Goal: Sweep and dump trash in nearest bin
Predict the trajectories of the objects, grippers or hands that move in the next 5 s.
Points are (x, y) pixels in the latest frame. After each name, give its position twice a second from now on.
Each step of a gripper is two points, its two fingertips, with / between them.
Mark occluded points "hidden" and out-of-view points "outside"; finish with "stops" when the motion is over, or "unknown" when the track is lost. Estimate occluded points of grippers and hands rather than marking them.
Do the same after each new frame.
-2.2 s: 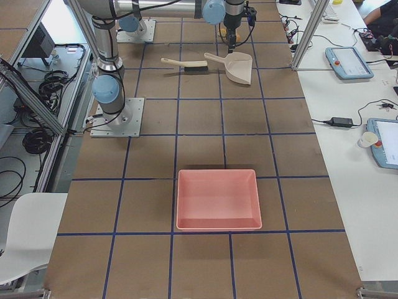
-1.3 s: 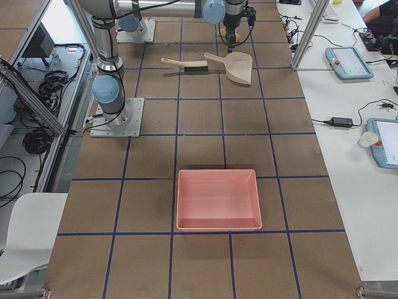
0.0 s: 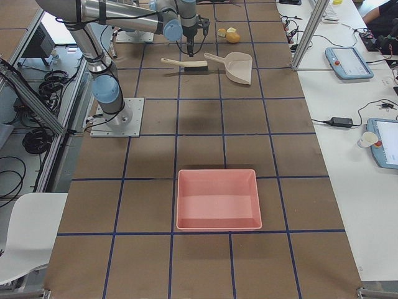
beige plastic dustpan: (236, 66) (236, 66) (236, 66) (236, 66) (236, 66) (236, 66) (236, 66) (236, 66) (236, 66) (238, 60) (242, 46)
robot's left gripper: outside outside/(208, 3) (210, 7)/(208, 14) (216, 23)/(213, 30) (216, 38)/(215, 46) (213, 48)/(212, 57) (211, 52)/(211, 61) (211, 54)/(210, 63) (211, 59)/(211, 63) (213, 57)/(213, 61) (220, 52)/(220, 55)
robot's right gripper: (191, 44)/(190, 57) (180, 51)/(179, 63) (174, 51)/(174, 63) (171, 55)/(170, 66) (173, 58)/(173, 69) (175, 58)/(174, 68) (175, 61)/(175, 67) (175, 63)/(175, 66) (178, 59)/(178, 63) stops

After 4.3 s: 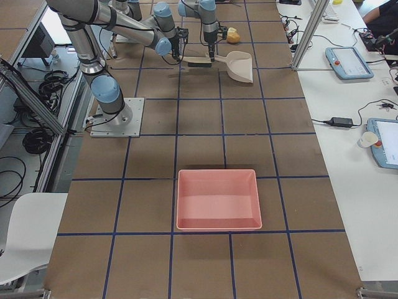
beige hand brush with black bristles: (191, 61) (192, 61) (193, 60) (193, 60) (203, 55) (213, 49) (221, 46) (230, 45) (232, 42) (228, 37) (225, 32)
beige plastic dustpan: (237, 65) (241, 51) (244, 38) (248, 24) (238, 16) (227, 8) (225, 8) (227, 11) (227, 14) (226, 16) (225, 18)
round orange-brown bun: (233, 38) (233, 38) (233, 38) (233, 38) (233, 38) (233, 38) (233, 38) (233, 38) (232, 36) (231, 32) (230, 29)
robot's left gripper: (212, 58)/(212, 61) (217, 55)/(217, 58) (224, 39)/(224, 42) (224, 13)/(223, 16) outside/(214, 1) outside outside outside outside outside (215, 1)/(211, 1)
robot's right gripper: (179, 58)/(179, 61) (179, 58)/(179, 61) (179, 58)/(179, 61) (180, 57)/(180, 60) (190, 48)/(191, 51) (200, 46)/(200, 49) (213, 40)/(213, 43) (222, 41)/(222, 44) (221, 40)/(222, 43) (216, 38)/(217, 41) (213, 31)/(214, 34)

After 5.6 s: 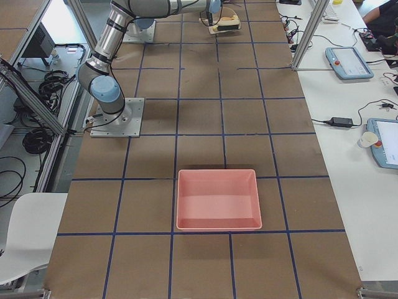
beige hand brush with black bristles: (221, 24) (218, 18) (221, 20) (226, 23) (230, 27) (235, 35) (226, 41) (210, 46) (197, 50) (191, 53) (185, 56)
robot's left gripper: (216, 3)/(212, 3) (216, 3)/(212, 3) (216, 3)/(213, 3) (217, 3)/(213, 4) (218, 4)/(214, 4) (219, 1)/(216, 2) outside outside outside outside outside
robot's right gripper: (210, 23)/(211, 26) (207, 16)/(207, 19) (205, 15)/(206, 17) (210, 16)/(211, 18) (217, 24)/(218, 27) (225, 33)/(225, 36) (216, 39)/(217, 41) (200, 42)/(200, 45) (180, 45)/(179, 48) (170, 47)/(169, 50) (170, 51)/(169, 54)

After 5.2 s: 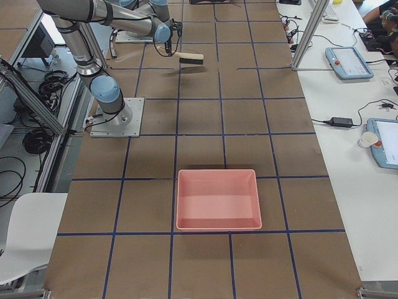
beige hand brush with black bristles: (183, 57) (185, 59) (187, 61) (188, 62) (187, 63) (187, 65) (187, 67) stops
robot's right gripper: (171, 53)/(171, 56) (174, 56)/(174, 59) (176, 58)/(176, 61) (175, 58)/(175, 61) (175, 59)/(175, 62) (175, 58)/(175, 64) (181, 50)/(181, 60) (196, 46)/(195, 57) (211, 42)/(210, 53) (226, 37)/(226, 47) (234, 44)/(235, 56)

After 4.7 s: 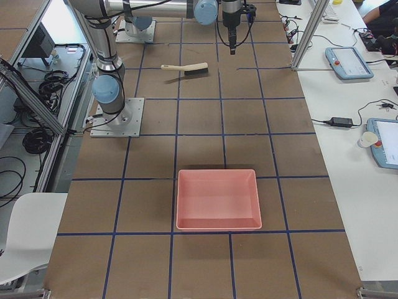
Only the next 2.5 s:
beige plastic dustpan: hidden (252, 2) (251, 13) (250, 29) (248, 46) (246, 59)
robot's left gripper: outside outside outside/(224, 1) (224, 22)/(224, 25) (225, 41)/(224, 44) (224, 48)/(223, 51)

